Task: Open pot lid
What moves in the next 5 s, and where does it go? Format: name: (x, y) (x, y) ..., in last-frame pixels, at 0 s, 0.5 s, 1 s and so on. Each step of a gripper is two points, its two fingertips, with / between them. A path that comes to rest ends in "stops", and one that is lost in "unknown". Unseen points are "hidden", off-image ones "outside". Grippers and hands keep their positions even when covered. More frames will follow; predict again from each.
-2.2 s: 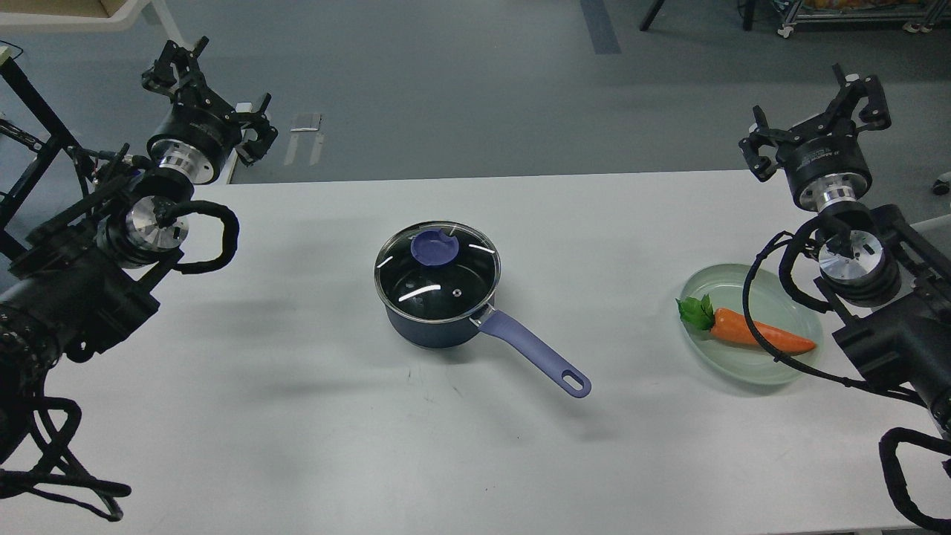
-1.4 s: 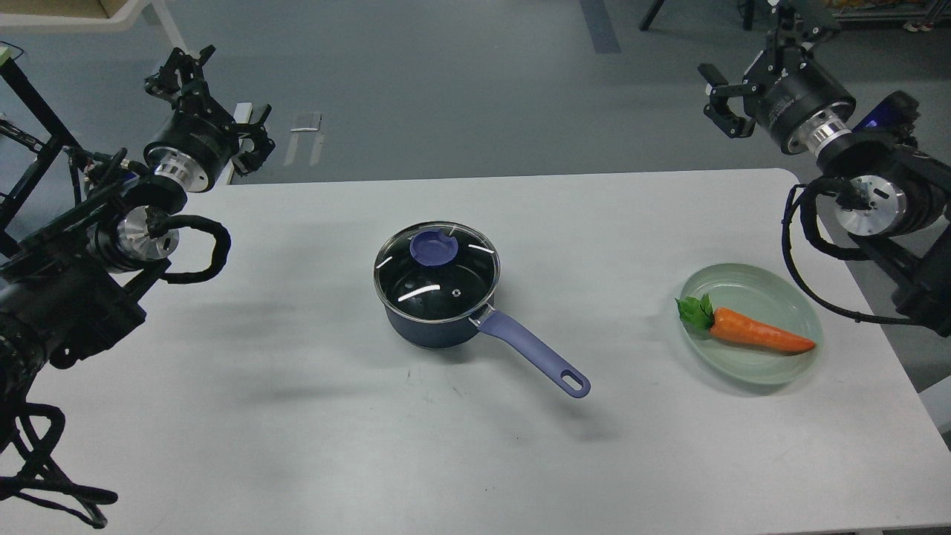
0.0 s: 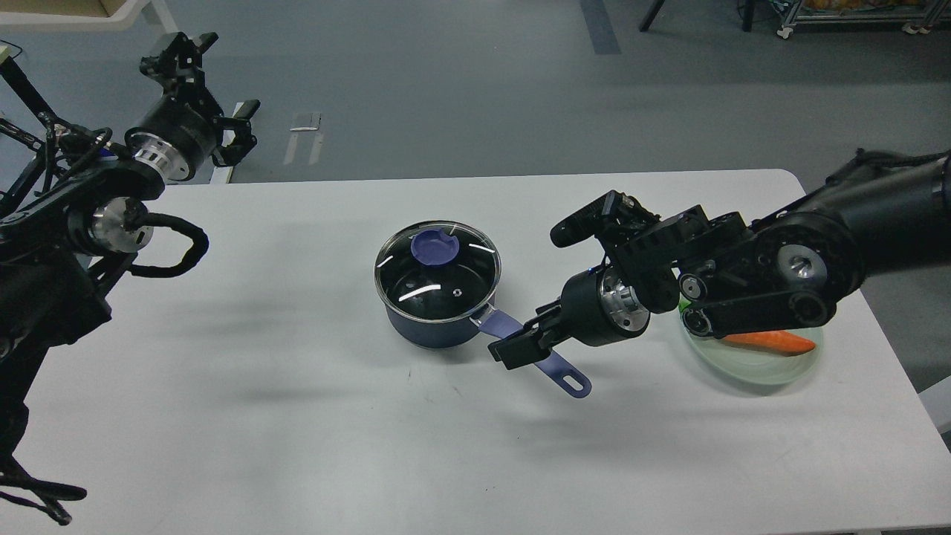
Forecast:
glass lid with blue knob: (437, 272) (437, 272) (437, 272) (436, 271) (436, 270) (435, 269) (432, 270) (432, 272) (432, 272) (428, 257) (346, 219)
robot's left gripper: (208, 34)/(250, 95) (197, 11)/(240, 75) (174, 4)/(218, 68) outside/(199, 63) outside/(219, 35) (445, 45)/(408, 70) (480, 217)/(443, 175) (466, 247)/(431, 205) (458, 263)/(431, 230) (455, 250)/(440, 232) (360, 154)/(340, 137)
robot's right gripper: (498, 345)/(541, 315) (517, 372)/(542, 351) (521, 360)/(543, 340) (525, 359)/(540, 348) (532, 362)/(540, 356) (530, 355)/(537, 350) stops

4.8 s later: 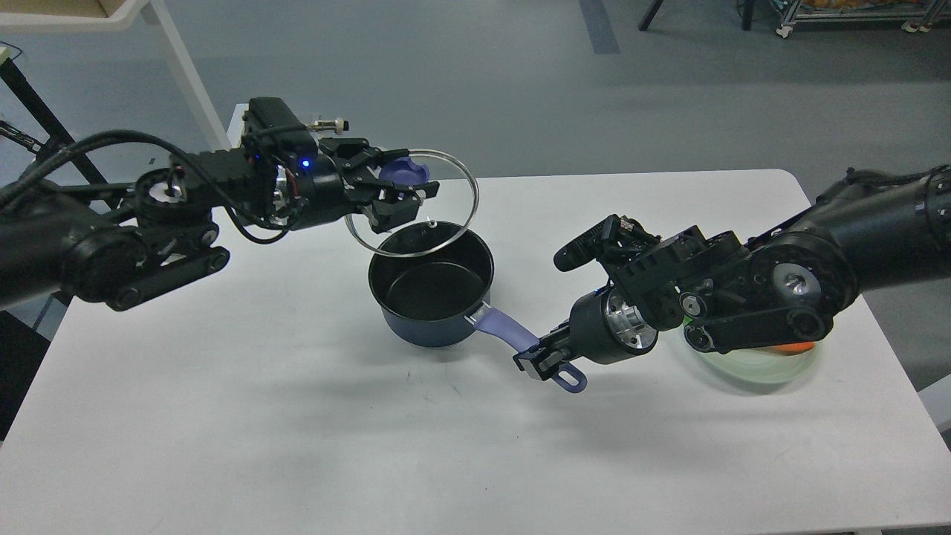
glass lid with blue knob: (412, 202) (237, 248) (211, 296) (206, 292) (206, 290) (202, 283) (194, 290) (193, 297) stops
robot's left gripper: (434, 181)/(417, 162) (261, 206)/(240, 192) (229, 271)/(207, 258) (226, 266)/(199, 251) (232, 278)/(191, 255) (225, 262)/(173, 242) (210, 266)/(185, 254) (211, 272)/(167, 251) (212, 239)/(157, 227) (186, 176)/(132, 180) (220, 122)/(186, 154)
robot's right gripper: (526, 357)/(534, 352) (527, 355)/(535, 350) (528, 359)/(535, 353) (528, 358)/(536, 352) (528, 358)/(538, 351) (526, 360)/(539, 350) (525, 360)/(539, 350) (524, 361)/(538, 350) (519, 364)/(546, 344) (499, 316)/(547, 291) (533, 113)/(575, 133)

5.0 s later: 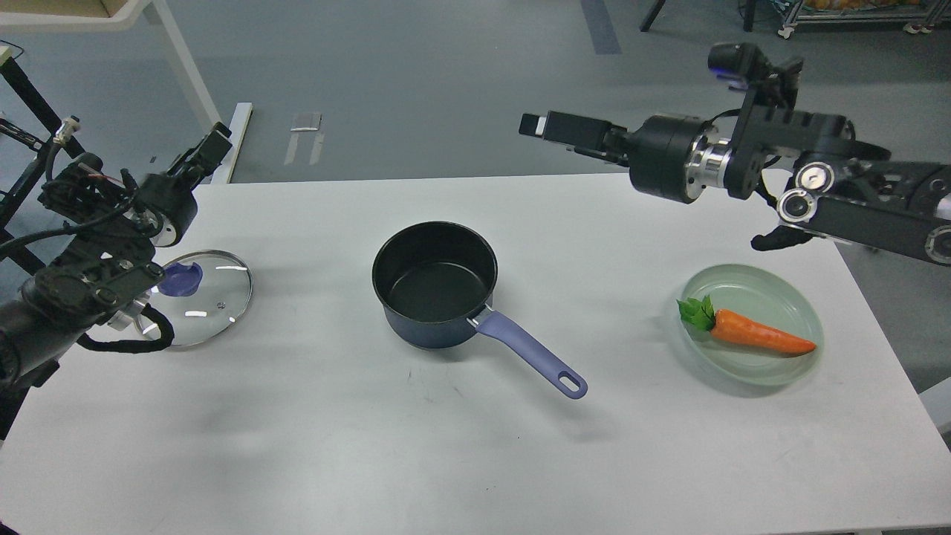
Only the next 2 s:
robot's left gripper: (221, 121)/(188, 154) (182, 60)/(201, 117) (184, 60)/(232, 112) (221, 70)/(275, 119) unknown
robot's right gripper: (537, 105)/(579, 127) outside/(704, 27) (800, 5)/(737, 64) (786, 81)/(718, 114) unknown

